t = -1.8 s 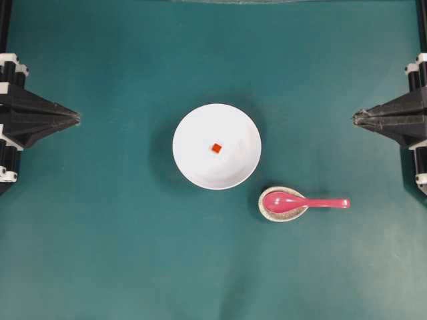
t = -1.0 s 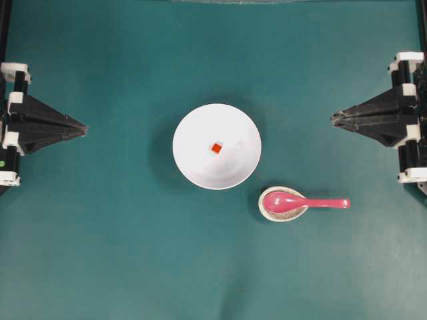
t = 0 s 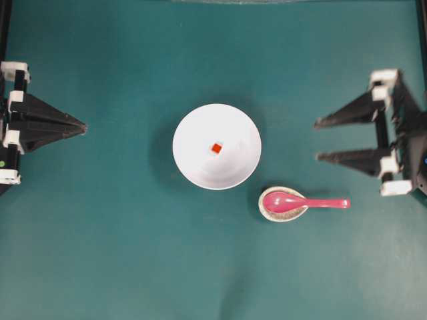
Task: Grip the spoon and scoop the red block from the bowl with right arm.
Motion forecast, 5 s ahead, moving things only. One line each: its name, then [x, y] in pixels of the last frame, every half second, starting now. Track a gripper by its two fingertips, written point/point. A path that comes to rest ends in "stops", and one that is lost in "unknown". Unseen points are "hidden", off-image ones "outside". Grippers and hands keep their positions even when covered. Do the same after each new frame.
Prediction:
robot's right gripper: [321, 167]/[317, 118] [321, 207]/[314, 165] [317, 219]/[315, 181] [320, 220]/[319, 182] [321, 222]/[319, 185] [321, 220]/[320, 183] [321, 219]/[319, 184] [320, 216]/[319, 185] [321, 212]/[319, 188] [321, 211]/[319, 188] [320, 215]/[319, 185]

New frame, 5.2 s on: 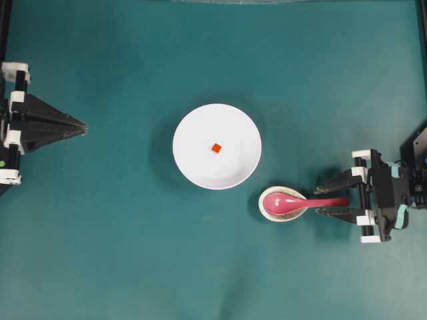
pink soup spoon: [300, 203] [300, 203] [300, 202] [300, 203] [295, 192] [280, 172] [264, 154] [248, 135] [245, 134] [246, 139] [239, 141]
robot's right gripper: [321, 217]/[319, 183] [321, 217]/[318, 183] [321, 212]/[319, 188] [321, 212]/[318, 189] [318, 205]/[316, 180] [301, 180]/[300, 154] [285, 146]/[285, 119] [274, 140]/[273, 115] [266, 134]/[270, 111] [257, 145]/[260, 122] [255, 149]/[257, 127]

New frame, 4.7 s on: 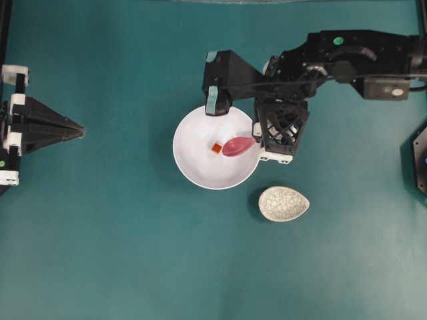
pink soup spoon: [247, 143] [235, 140] [222, 137] [214, 135] [214, 135] [217, 139] [221, 137] [230, 141] [239, 148] [235, 147] [228, 145]
small red block: [217, 148] [207, 143] [196, 139] [190, 136] [190, 135] [193, 139] [232, 155] hidden [217, 150] [213, 145] [209, 140]
robot's right gripper: [258, 146]/[260, 123] [251, 151]/[253, 128] [236, 144]/[238, 121] [223, 140]/[225, 117] [223, 140]/[225, 117] [229, 145]/[230, 121] [233, 145]/[235, 121] [243, 147]/[247, 124] [250, 154]/[254, 130] [254, 158]/[257, 135] [240, 156]/[244, 134]

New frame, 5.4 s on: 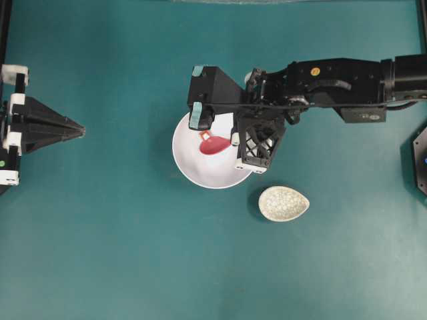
pink soup spoon: [223, 143] [217, 134] [213, 134] [211, 130] [211, 130] [211, 130] [212, 130] [213, 134] [212, 137] [209, 131] [209, 124]
small red block: [206, 135] [197, 128] [193, 128] [189, 125] [188, 126] [187, 126] [187, 128] [187, 132] [185, 135] [183, 129] [185, 122]
robot's right gripper: [233, 149]/[237, 126] [227, 140]/[231, 118] [221, 139]/[226, 116] [220, 136]/[225, 113] [219, 132]/[224, 108] [222, 136]/[226, 113] [221, 137]/[226, 114] [221, 142]/[225, 119] [222, 145]/[225, 122] [221, 140]/[224, 116] [228, 135]/[230, 110]

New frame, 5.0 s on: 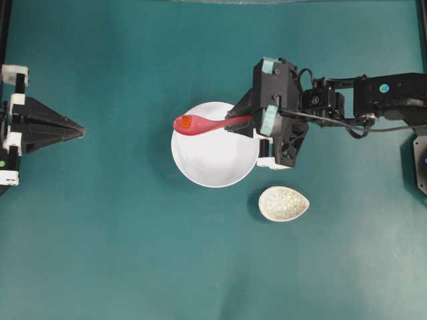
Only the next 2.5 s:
pink soup spoon: [209, 123] [214, 114] [238, 124] [241, 124] stops
small red block: [185, 121] [186, 113] [208, 124] [211, 124] stops
robot's right gripper: [228, 135]/[230, 110] [233, 127]/[233, 99] [259, 138]/[258, 109] [261, 139]/[261, 109] [265, 138]/[264, 108] [265, 138]/[265, 109]

